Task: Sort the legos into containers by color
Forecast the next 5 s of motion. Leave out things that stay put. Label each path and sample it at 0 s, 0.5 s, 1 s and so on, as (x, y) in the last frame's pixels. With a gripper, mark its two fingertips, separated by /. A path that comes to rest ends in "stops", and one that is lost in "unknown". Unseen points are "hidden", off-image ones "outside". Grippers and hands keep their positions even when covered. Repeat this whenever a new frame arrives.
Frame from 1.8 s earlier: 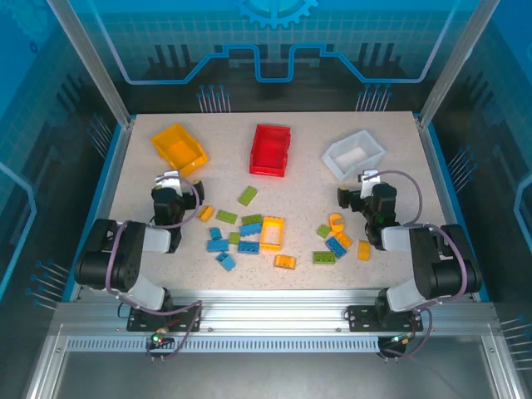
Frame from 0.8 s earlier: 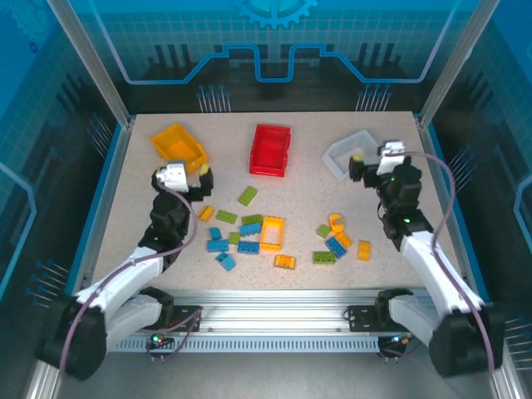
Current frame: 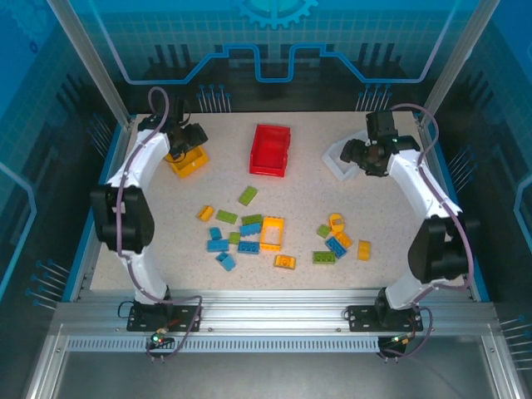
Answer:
yellow bin: (180, 150) (180, 150) (180, 148) (180, 146) (198, 148) (226, 152) (230, 156) stops
white bin: (353, 155) (353, 155) (349, 155) (346, 155) (331, 155) (308, 155) stops
robot's left gripper: (183, 150)/(200, 140) (182, 140)/(197, 131) (188, 140)/(196, 136) (188, 142)/(198, 138) (197, 142)/(199, 141) (243, 155)/(245, 155) (244, 161)/(246, 161) (231, 159)/(247, 154) (246, 165)/(264, 160) (297, 246)/(315, 250) (299, 245)/(316, 249)
robot's right gripper: (348, 156)/(369, 166) (350, 158)/(368, 169) (355, 164)/(366, 171) (360, 163)/(368, 166) (343, 158)/(350, 158) (319, 157)/(325, 155) (317, 160)/(326, 157) (320, 156)/(339, 152) (351, 181)/(372, 189) (356, 241)/(375, 251) (359, 246)/(370, 252)

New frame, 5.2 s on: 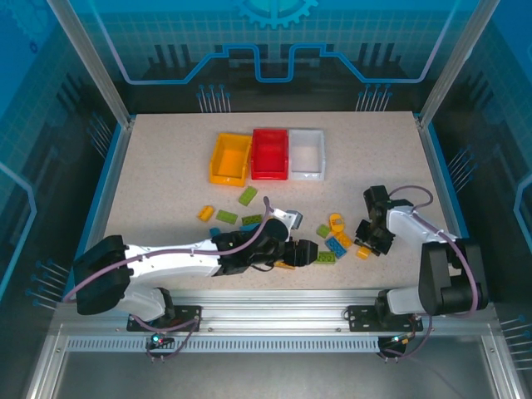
orange lego brick: (365, 249) (315, 177) (308, 168) (308, 164) (310, 160) (312, 158) (312, 158) (312, 158) hidden hidden (312, 158)
long green lego brick: (248, 195) hidden hidden hidden hidden hidden hidden (240, 170) hidden (233, 170) (236, 169)
robot's left gripper: (300, 246)/(317, 250) (276, 193)/(295, 191) (250, 189)/(268, 184) (238, 193)/(256, 190) (236, 195)/(254, 197) (238, 198)/(253, 201) (244, 199)/(251, 201) (230, 170)/(238, 171) (226, 167)/(234, 166) (224, 165)/(238, 163) (246, 164)/(261, 163)
robot's right gripper: (361, 245)/(369, 250) (312, 172)/(321, 173) (302, 164)/(311, 165) (297, 156)/(314, 158) (284, 184)/(304, 181) (279, 212)/(298, 208) (281, 211)/(299, 208) (280, 202)/(299, 200) (260, 185)/(279, 183) (264, 186)/(283, 184) (307, 205)/(326, 205)

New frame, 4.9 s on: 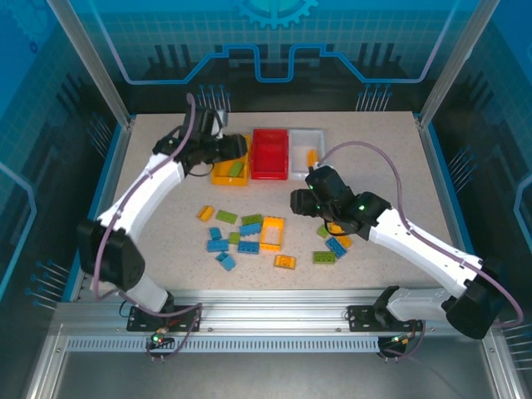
long blue lego brick: (336, 247) (336, 247) (335, 247) (334, 247) (331, 244) hidden hidden (309, 219) (308, 217) hidden (269, 164)
small green lego brick: (323, 231) hidden hidden hidden hidden (313, 204) hidden hidden hidden (313, 188) (313, 188)
rounded orange lego piece: (336, 222) hidden hidden (335, 222) hidden hidden hidden (333, 211) (333, 211) (333, 211) hidden
orange lego brick: (343, 239) hidden hidden hidden hidden hidden hidden (332, 228) stops
robot's left gripper: (229, 151)/(244, 148) (256, 221)/(271, 223) (247, 225)/(263, 225) (255, 228)/(271, 228) (258, 229)/(274, 229) (260, 228)/(276, 229) (260, 226)/(276, 227) (257, 212)/(273, 210) (265, 213)/(279, 211) (233, 180)/(249, 174) (234, 168)/(249, 162)
robot's right gripper: (296, 198)/(316, 197) (327, 232)/(348, 235) (331, 246)/(354, 253) (322, 244)/(345, 252) (319, 244)/(340, 249) (313, 234)/(332, 237) (303, 218)/(322, 220) (298, 217)/(317, 221) (305, 218)/(313, 220) (269, 165)/(278, 165) (264, 161)/(277, 161)

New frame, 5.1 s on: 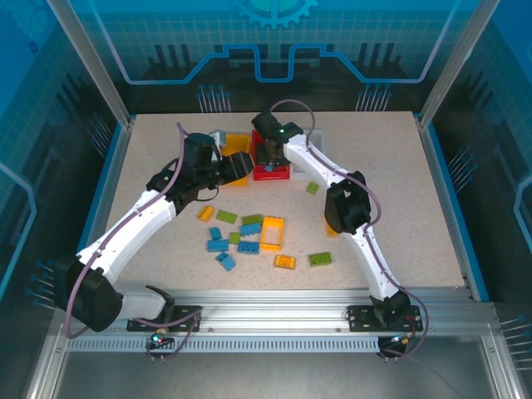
rounded orange lego piece: hidden hidden (333, 211) (333, 211) (331, 207) (318, 184) (309, 170) (303, 164) (300, 160) stops
robot's left gripper: (234, 168)/(250, 162) (228, 180)/(244, 174) (211, 202)/(226, 195) (254, 213)/(269, 207) (277, 209)/(291, 205) (276, 206)/(291, 202) (273, 189)/(287, 184) (272, 190)/(286, 185) (289, 187)/(304, 185) (301, 194)/(320, 197) (300, 191)/(320, 196)
robot's right gripper: (263, 161)/(278, 161) (252, 143)/(269, 141) (264, 186)/(282, 179) (324, 196)/(347, 202) (325, 205)/(343, 216) (324, 195)/(335, 200) (304, 158)/(315, 160) (299, 156)/(316, 159) (312, 146)/(332, 149) (333, 199)/(355, 201) (334, 209)/(355, 213)

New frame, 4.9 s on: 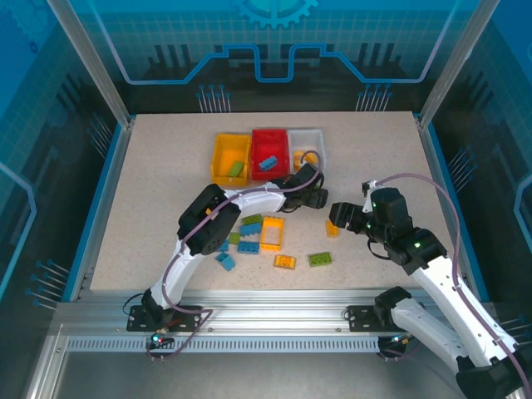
robot's left gripper: (301, 191)/(320, 197) (309, 187)/(317, 190) (297, 196)/(305, 199) (233, 160)/(241, 159) (225, 166)/(233, 164) (224, 163)/(236, 161) (212, 167)/(226, 163) (180, 206)/(193, 200) (178, 214)/(191, 208) (214, 195)/(226, 189) (244, 182)/(257, 178)
robot's right gripper: (334, 208)/(355, 212) (333, 209)/(354, 214) (331, 210)/(352, 214) (272, 207)/(293, 200) (245, 193)/(265, 188) (247, 196)/(268, 191) (233, 245)/(248, 229) (220, 271)/(235, 254) (226, 266)/(232, 259) (254, 189)/(263, 186) (262, 157)/(271, 158)

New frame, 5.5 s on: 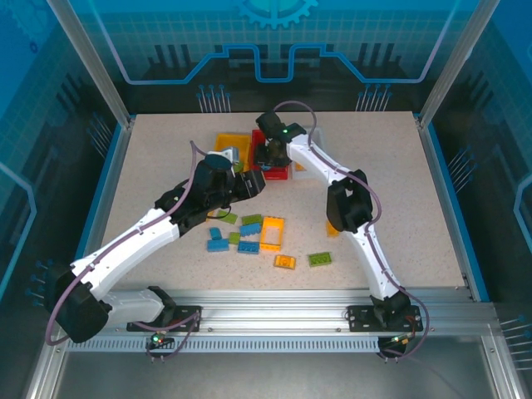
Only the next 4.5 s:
robot's left gripper: (248, 182)/(262, 178) (244, 183)/(257, 179) (229, 192)/(243, 188) (218, 221)/(232, 216) (295, 238)/(310, 247) (316, 247)/(323, 267) (321, 255)/(324, 269) (320, 252)/(322, 260) (255, 167)/(263, 169) (225, 154)/(233, 153)
robot's right gripper: (258, 162)/(273, 163) (263, 146)/(271, 146) (266, 176)/(272, 176) (271, 209)/(281, 206) (343, 217)/(365, 216) (355, 208)/(381, 206) (352, 210)/(377, 208) (348, 210)/(373, 208) (281, 209)/(303, 200) (234, 184)/(255, 177)

